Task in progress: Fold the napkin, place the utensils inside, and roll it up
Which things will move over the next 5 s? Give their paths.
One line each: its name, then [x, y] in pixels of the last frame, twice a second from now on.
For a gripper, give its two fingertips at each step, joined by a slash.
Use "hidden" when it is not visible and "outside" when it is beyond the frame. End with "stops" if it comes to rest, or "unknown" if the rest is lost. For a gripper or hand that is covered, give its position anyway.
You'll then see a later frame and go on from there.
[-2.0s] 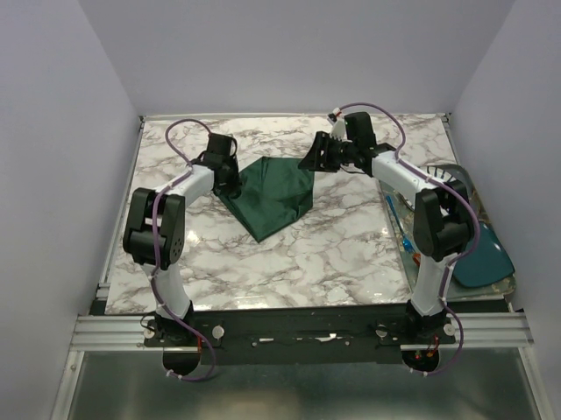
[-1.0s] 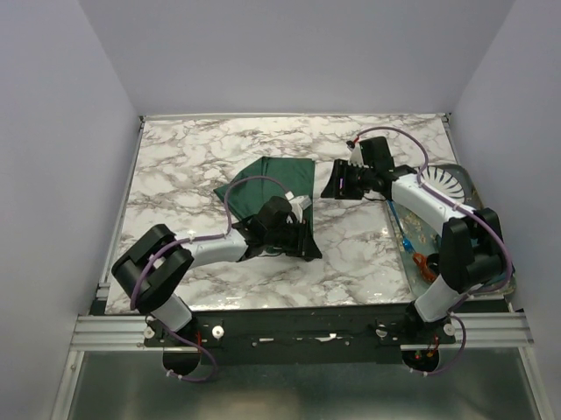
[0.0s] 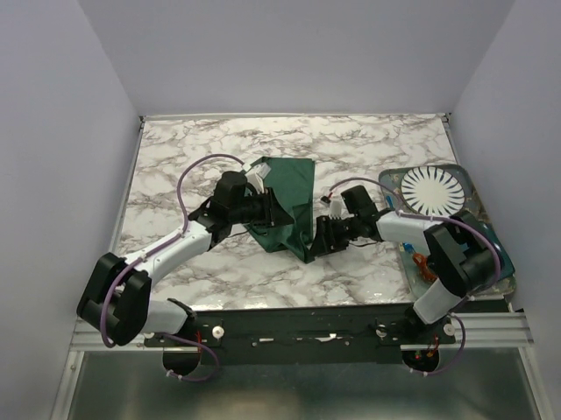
dark green napkin: [276, 202] [276, 202] [276, 202] [278, 205] [279, 211] stops
robot's left gripper: [291, 220]/[293, 220] [287, 218]/[289, 217] [285, 218]/[286, 218] [280, 210]/[281, 210] [283, 215]/[285, 215] [300, 232]/[301, 232] [296, 244]/[296, 244] [286, 250]/[286, 250] [288, 248]/[288, 248] [287, 249]/[287, 249] [291, 245]/[300, 249]
robot's right gripper: [308, 255]/[317, 254] [315, 274]/[316, 274] [308, 264]/[317, 263] [309, 263]/[309, 263] [316, 287]/[318, 288] [321, 284]/[329, 286] [312, 272]/[316, 271] [300, 284]/[303, 284] [309, 286]/[312, 286] [317, 288]/[320, 288] [336, 248]/[346, 248]

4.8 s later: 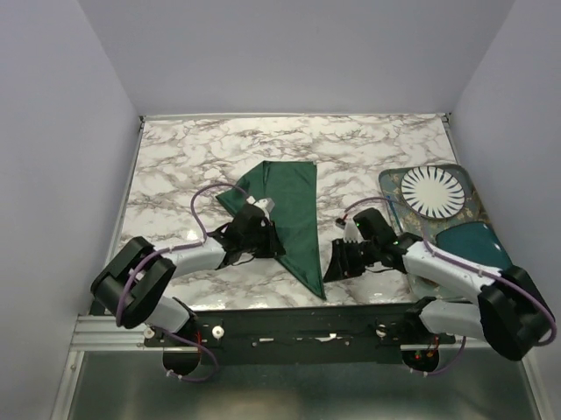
dark green napkin: [280, 214] [280, 214] [280, 214] [280, 214] [280, 213] [277, 207] [275, 203] [275, 201] [273, 199] stops
robot's left gripper: [283, 251]/[285, 251] [306, 278]/[312, 284] [311, 291]/[315, 302] [317, 288]/[321, 300] [326, 293]/[326, 293] [310, 251]/[310, 251] [284, 214]/[284, 214] [261, 202]/[261, 202] [244, 192]/[244, 192] [232, 190]/[232, 190] [226, 192]/[226, 192]
robot's right gripper: [324, 279]/[330, 278] [345, 239]/[359, 240] [353, 234]/[367, 236] [354, 234]/[368, 236] [354, 234]/[367, 236] [354, 234]/[367, 236] [352, 235]/[365, 237] [352, 236]/[365, 238] [350, 238]/[362, 240] stops

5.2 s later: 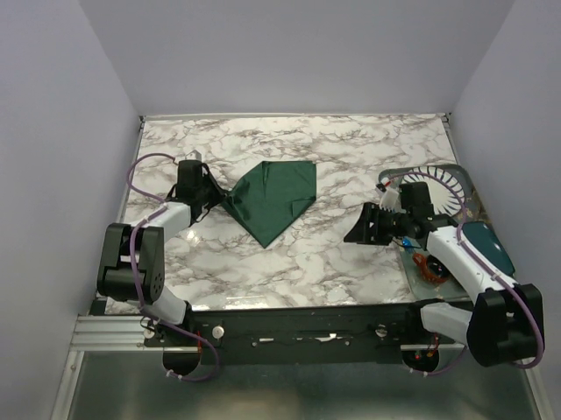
robot's left gripper: [226, 193]/[226, 193] [214, 178]/[219, 175] [232, 188]/[232, 187] [228, 191]/[228, 191] [224, 191]/[224, 191] [224, 184]/[226, 183] [237, 195]/[237, 195] [226, 201]/[226, 200] [219, 183]/[223, 181] [198, 194]/[200, 193] [199, 201]/[200, 200]
robot's right gripper: [346, 238]/[357, 240] [329, 218]/[339, 221] [294, 194]/[301, 196] [293, 195]/[297, 197] [298, 199]/[303, 200] [302, 198]/[310, 199] [297, 194]/[312, 190] [281, 187]/[301, 173] [252, 221]/[266, 202] [238, 227]/[245, 217] [242, 228]/[248, 219]

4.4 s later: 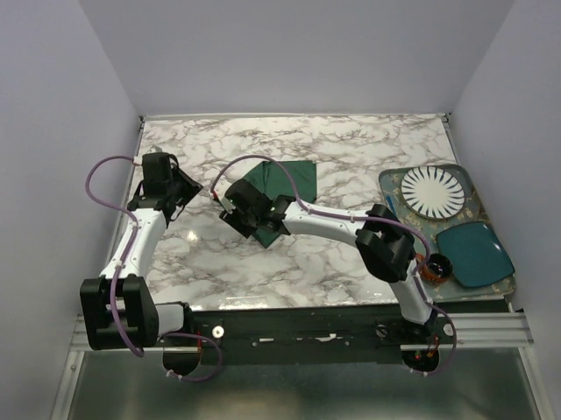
robot's left gripper: [199, 188]/[201, 186] [199, 201]/[200, 200] [200, 201]/[201, 200] [200, 201]/[201, 200] [203, 211]/[204, 210] [213, 223]/[220, 215] [224, 221]/[230, 211] [231, 217]/[238, 207] [235, 212]/[235, 212] stops
robot's right gripper: [239, 227]/[247, 216] [242, 227]/[247, 220] [244, 230]/[250, 223] [244, 233]/[251, 223] [246, 229]/[250, 223] [248, 227]/[248, 227] [248, 227]/[248, 227] [250, 224]/[250, 224] [250, 225]/[250, 225] [245, 231]/[255, 219] [245, 235]/[256, 220]

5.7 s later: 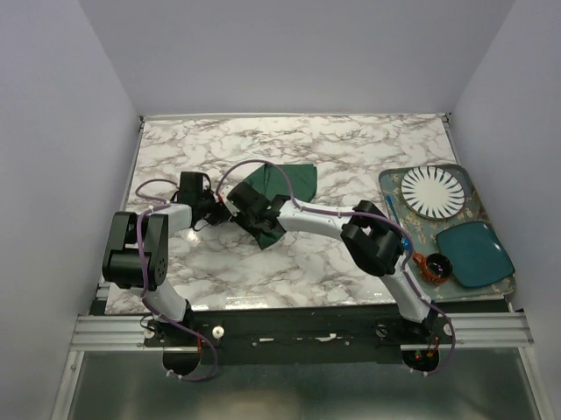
dark green napkin: [273, 200] [277, 200] [280, 199] [281, 199] [282, 197] [283, 197] stops
robot's left gripper: [234, 212]/[234, 212] [237, 203]/[243, 199] [239, 200]/[243, 197] [244, 212]/[249, 209] [252, 212]/[252, 212] [256, 207]/[256, 207] [259, 203]/[259, 203] stops
robot's right gripper: [250, 228]/[250, 228] [255, 223]/[255, 223] [260, 222]/[260, 222] [265, 223]/[265, 223] [268, 220]/[268, 220] [268, 220]/[268, 220] [267, 219]/[271, 220] [276, 203]/[288, 198] [276, 219]/[279, 218] [286, 222]/[289, 221] [293, 228]/[296, 227]

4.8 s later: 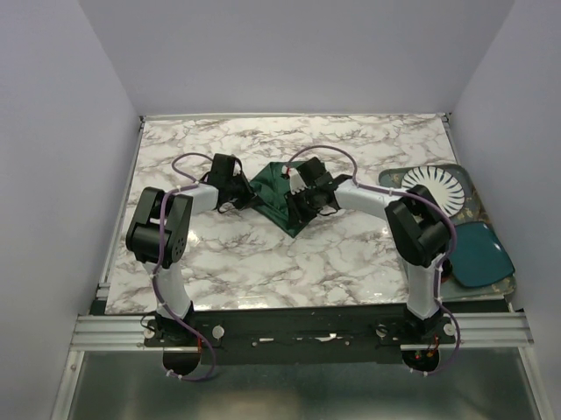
robot's left gripper: [261, 201]/[261, 201] [262, 201]/[262, 201] [262, 201]/[262, 201] [262, 199]/[263, 199] [249, 184]/[249, 184] [249, 196]/[249, 196] [251, 194]/[251, 194] [254, 191]/[254, 191] [260, 174]/[260, 174] [267, 202]/[267, 202] [269, 205]/[269, 205]
robot's right gripper: [290, 226]/[293, 225] [278, 206]/[283, 204] [274, 213]/[275, 213] stops

